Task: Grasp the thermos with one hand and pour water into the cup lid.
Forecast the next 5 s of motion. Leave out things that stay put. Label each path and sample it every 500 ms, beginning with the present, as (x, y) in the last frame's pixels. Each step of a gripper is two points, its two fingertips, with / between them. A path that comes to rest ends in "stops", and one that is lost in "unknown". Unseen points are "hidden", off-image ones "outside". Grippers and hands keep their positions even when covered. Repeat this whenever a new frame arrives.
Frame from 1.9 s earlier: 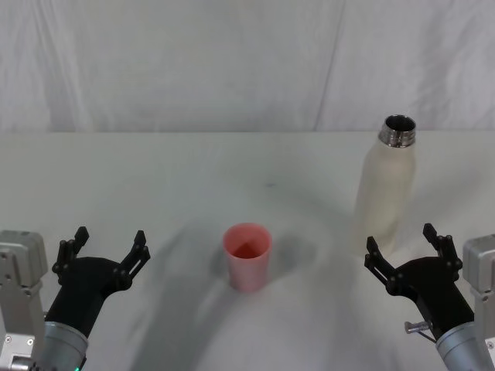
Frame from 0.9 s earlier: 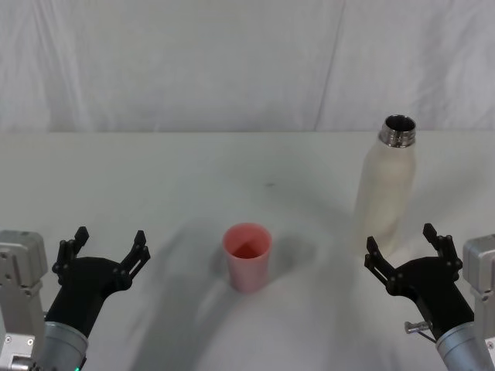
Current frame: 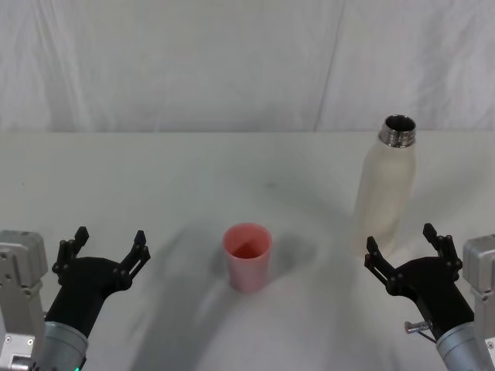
right gripper: (370, 239)/(428, 226) (370, 239)/(428, 226) (370, 239)/(428, 226) (371, 239)/(428, 226) (371, 240)/(428, 227) (371, 241)/(426, 230) (373, 227)/(426, 217) (374, 212)/(425, 202) (366, 207)/(415, 197) (356, 205)/(406, 196) (353, 204)/(403, 196)

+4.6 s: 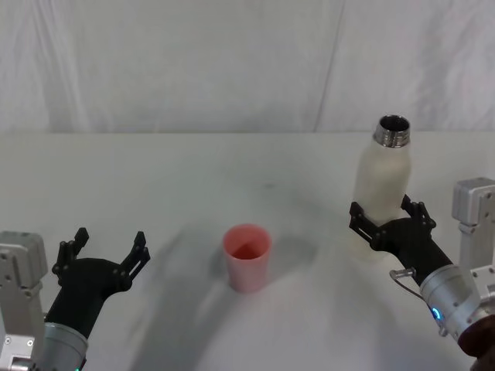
cream thermos bottle: (381, 189) (380, 189) (379, 189) (379, 189) (381, 183) (389, 169) (396, 168) (397, 177) (384, 187) (360, 189) (357, 196)
right gripper: (354, 204)/(404, 196) (353, 203)/(403, 196) (352, 203)/(402, 196) (351, 202)/(401, 196) (353, 197)/(404, 189) (362, 187)/(413, 172) (372, 190)/(423, 164) (377, 200)/(426, 166) (366, 209)/(410, 168) (349, 213)/(384, 168) (349, 220)/(374, 172)

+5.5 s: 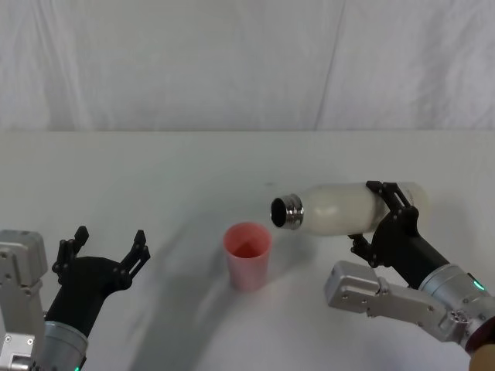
cream thermos bottle: (354, 209) (347, 211) (343, 206) (343, 195) (342, 190) stops
right gripper: (349, 232)/(368, 184) (344, 234)/(360, 187) (342, 229)/(354, 182) (343, 219)/(354, 171) (342, 214)/(352, 166) stops

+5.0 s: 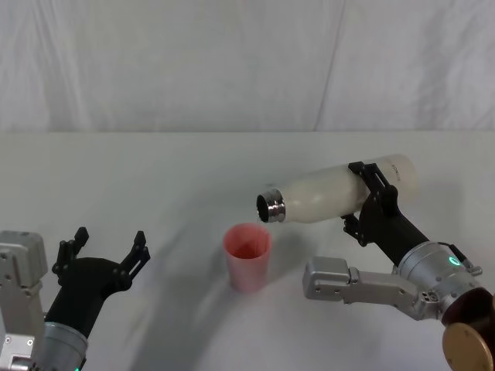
right gripper: (341, 213)/(350, 165) (341, 213)/(350, 165) (341, 213)/(349, 165) (341, 213)/(349, 165) (341, 214)/(349, 166) (341, 215)/(348, 167) (341, 216)/(348, 168) (340, 217)/(346, 169) (336, 219)/(345, 171) (336, 220)/(350, 172) (339, 216)/(368, 170)

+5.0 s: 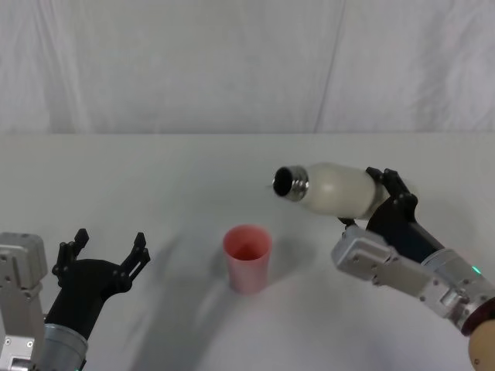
cream thermos bottle: (349, 192) (363, 180) (381, 170) (394, 163) (400, 164) (401, 166) (401, 169) (401, 171) (399, 176) (397, 181) (396, 185)
right gripper: (339, 216)/(368, 170) (346, 203)/(387, 163) (358, 193)/(407, 163) (368, 185)/(420, 165) (372, 184)/(425, 170) (373, 185)/(426, 173) (373, 186)/(425, 175) (373, 187)/(425, 177) (371, 191)/(423, 182) (370, 196)/(421, 188) (368, 200)/(420, 193)

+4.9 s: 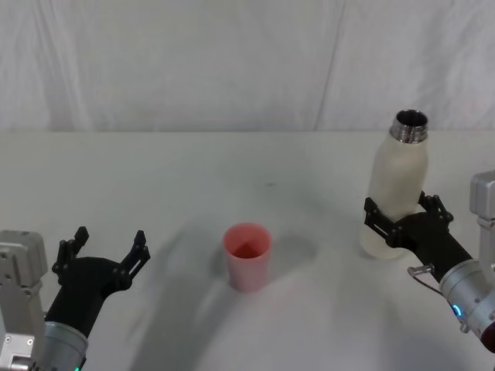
cream thermos bottle: (396, 185) (395, 186) (391, 185) (386, 187) stops
right gripper: (368, 199)/(420, 192) (367, 200)/(418, 194) (364, 198)/(415, 192) (358, 200)/(408, 193) (356, 202)/(406, 194) (356, 202)/(405, 194) (356, 200)/(406, 192) (356, 199)/(407, 190) (356, 199)/(407, 190) (357, 204)/(406, 193) (360, 214)/(408, 203)

